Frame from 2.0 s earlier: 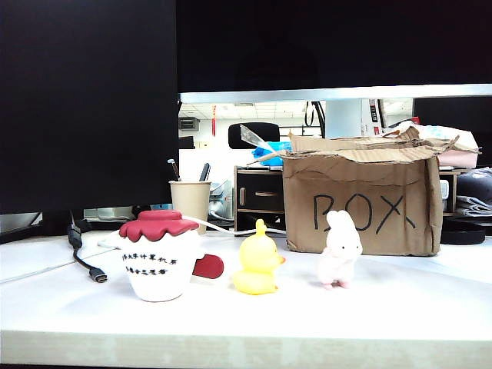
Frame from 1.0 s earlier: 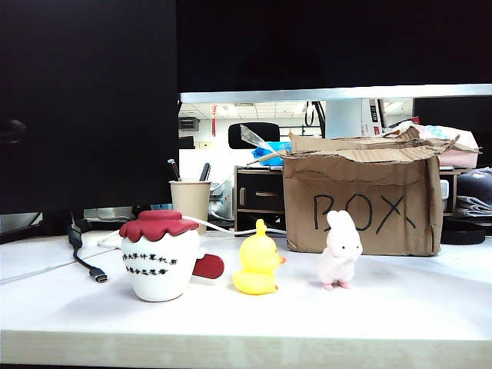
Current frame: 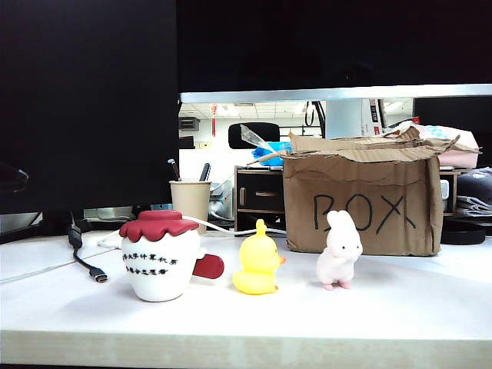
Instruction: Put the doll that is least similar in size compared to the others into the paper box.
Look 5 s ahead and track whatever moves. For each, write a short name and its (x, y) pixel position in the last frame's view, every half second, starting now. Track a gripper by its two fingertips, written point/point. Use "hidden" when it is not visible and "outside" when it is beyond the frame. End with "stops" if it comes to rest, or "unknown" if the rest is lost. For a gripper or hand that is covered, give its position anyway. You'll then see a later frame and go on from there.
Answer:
white jar-shaped doll with red lid: (164, 256) (164, 256) (164, 256) (164, 256) (164, 256) (162, 256) (162, 256) (162, 231) (161, 153) (232, 119) (279, 112)
robot's left gripper: (32, 184)/(32, 184) (32, 184)/(32, 184) (32, 184)/(32, 184) (32, 184)/(32, 184) (32, 184)/(32, 184) (32, 184)/(32, 184) (32, 184)/(32, 184) (32, 185)/(32, 185) (32, 185)/(32, 185) (31, 182)/(31, 182) (27, 129)/(27, 129)
robot's right gripper: outside (234, 47)/(235, 48) (109, 151)/(175, 169) (127, 197)/(193, 201) (123, 219)/(187, 216) (117, 249)/(182, 237) (117, 249)/(178, 235) (125, 244)/(172, 234) (129, 141)/(173, 137) (214, 112)/(249, 105) (261, 111)/(294, 102)

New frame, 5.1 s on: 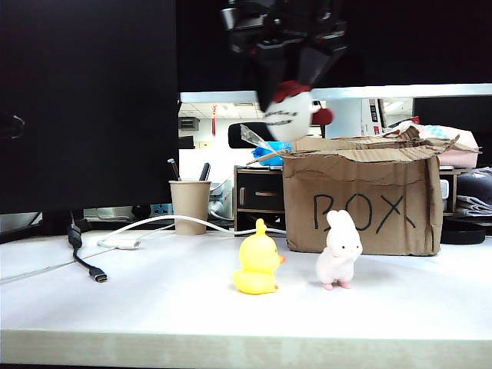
white jar-shaped doll with red lid: (291, 111) (321, 109) (344, 112) hidden hidden hidden hidden hidden hidden hidden hidden
robot's left gripper: (27, 129)/(27, 129) (27, 130)/(27, 130) (34, 128)/(34, 128) (34, 129)/(34, 129) (34, 129)/(34, 129) outside outside outside outside outside outside
robot's right gripper: (269, 109)/(302, 98) (297, 109)/(329, 95) (317, 113)/(350, 99) (310, 115)/(356, 97) (314, 122)/(315, 122) (248, 114)/(249, 114) (274, 62)/(276, 61) outside outside outside outside

